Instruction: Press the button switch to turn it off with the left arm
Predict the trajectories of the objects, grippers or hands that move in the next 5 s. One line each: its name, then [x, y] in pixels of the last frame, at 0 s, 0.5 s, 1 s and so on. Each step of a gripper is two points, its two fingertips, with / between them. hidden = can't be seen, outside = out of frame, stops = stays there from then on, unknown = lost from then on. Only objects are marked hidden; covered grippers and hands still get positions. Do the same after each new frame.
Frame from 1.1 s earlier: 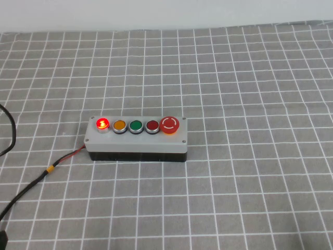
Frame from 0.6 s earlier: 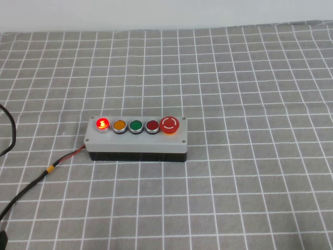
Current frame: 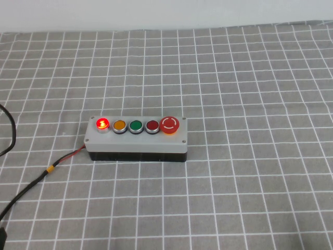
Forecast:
black robot gripper: outside outside outside outside outside outside [53, 92]/[55, 89] [85, 109]/[88, 107] [98, 118]/[101, 116] [101, 125]/[104, 123] [81, 70]/[84, 67]

